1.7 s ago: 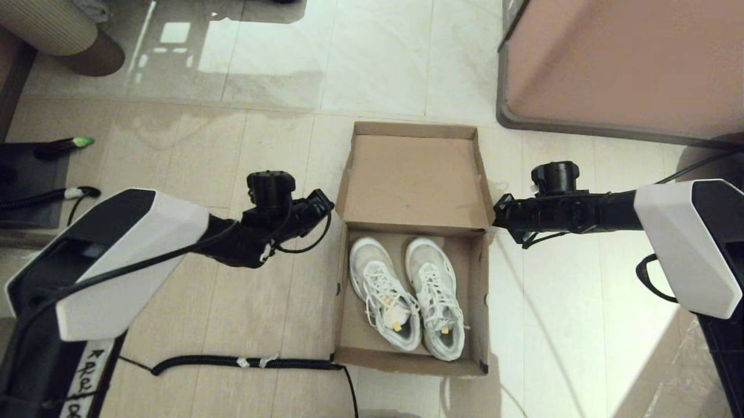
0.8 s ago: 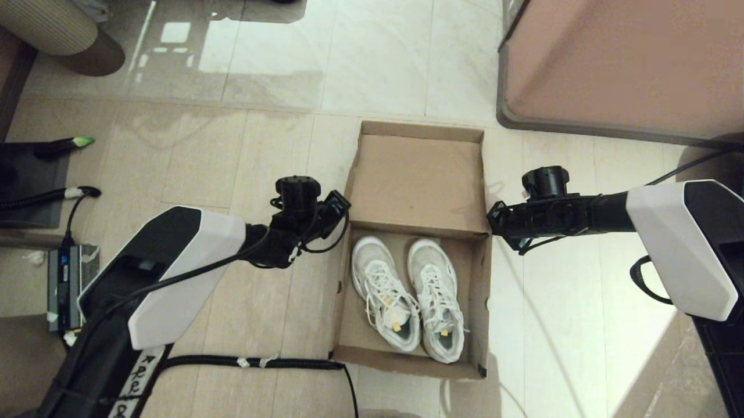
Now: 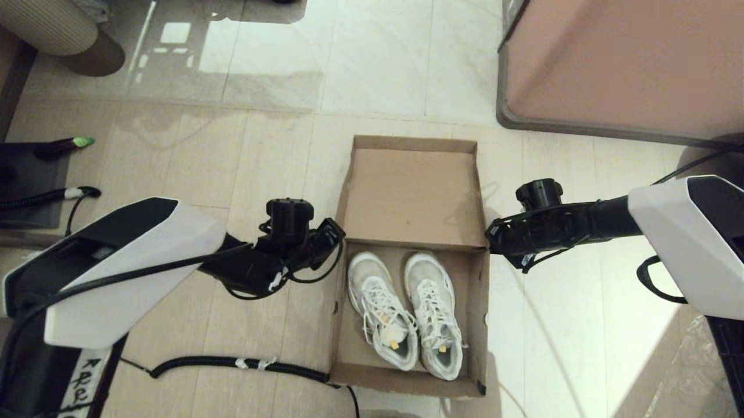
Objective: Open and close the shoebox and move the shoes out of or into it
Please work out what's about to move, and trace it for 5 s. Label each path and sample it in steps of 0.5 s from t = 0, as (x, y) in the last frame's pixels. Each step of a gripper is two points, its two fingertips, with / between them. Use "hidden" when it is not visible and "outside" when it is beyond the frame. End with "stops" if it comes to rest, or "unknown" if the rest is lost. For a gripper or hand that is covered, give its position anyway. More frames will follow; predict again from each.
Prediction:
brown cardboard shoebox: (410, 266) (422, 274) (423, 274) (422, 274) (420, 271) (416, 265) (412, 258) (407, 246) (403, 242) (402, 241) (405, 247)
robot's left gripper: (344, 242)/(344, 241) (348, 257)/(349, 256) (346, 256)/(347, 255) (345, 259)/(346, 258) (346, 260)/(348, 259) (355, 267)/(356, 266) (357, 270)/(358, 269) (360, 272)/(361, 271) (365, 274)/(366, 273) (372, 276)/(373, 276) (381, 279)/(382, 278)
robot's right gripper: (481, 246)/(482, 247) (492, 235)/(493, 236) (499, 218)/(500, 219) (495, 207)/(495, 208) (477, 209)/(478, 210) (477, 208)/(477, 210) (476, 197)/(476, 198) (474, 190)/(473, 192) (473, 186)/(473, 188) (473, 178)/(473, 180) (476, 168)/(476, 170)

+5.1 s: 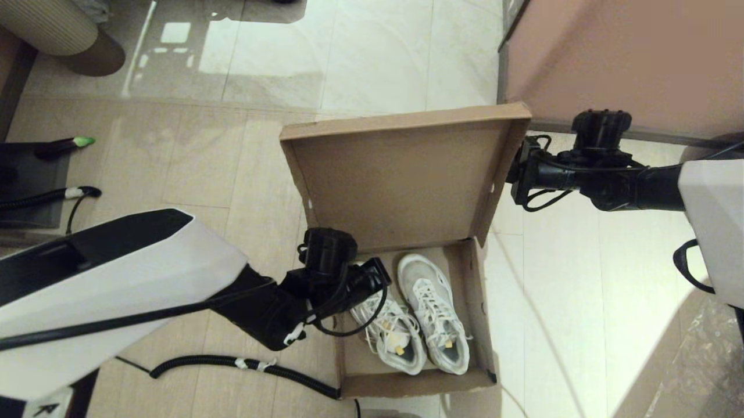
brown cardboard shoebox: (406, 248) (410, 258) (410, 270) (413, 287) (419, 308) (416, 319) stops
robot's left gripper: (383, 280)/(384, 279) (374, 299)/(375, 298) (296, 370)/(297, 370) (237, 299)/(238, 299) (263, 190)/(264, 189) (357, 216)/(358, 216) (352, 285)/(353, 284) (295, 290)/(297, 290) (299, 274)/(301, 273) (320, 265)/(322, 264) (337, 257)/(338, 256)
robot's right gripper: (477, 166)/(476, 168) (474, 166)/(474, 168) (467, 171)/(466, 173) (474, 189)/(474, 191) (512, 212)/(512, 214) (544, 240)/(544, 243) (532, 216)/(531, 217) (521, 261)/(522, 261) (524, 261)/(525, 261) (552, 275)/(554, 275) (607, 275)/(609, 275)

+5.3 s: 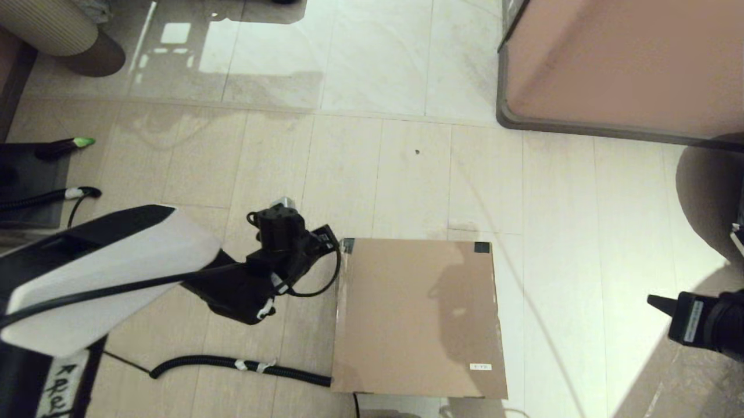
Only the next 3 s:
robot's left gripper: (326, 236)/(327, 236) (237, 221)/(238, 221) (126, 364)/(128, 364) outside outside outside outside
robot's right gripper: (647, 294)/(649, 295) (703, 414)/(705, 414) outside outside outside outside outside

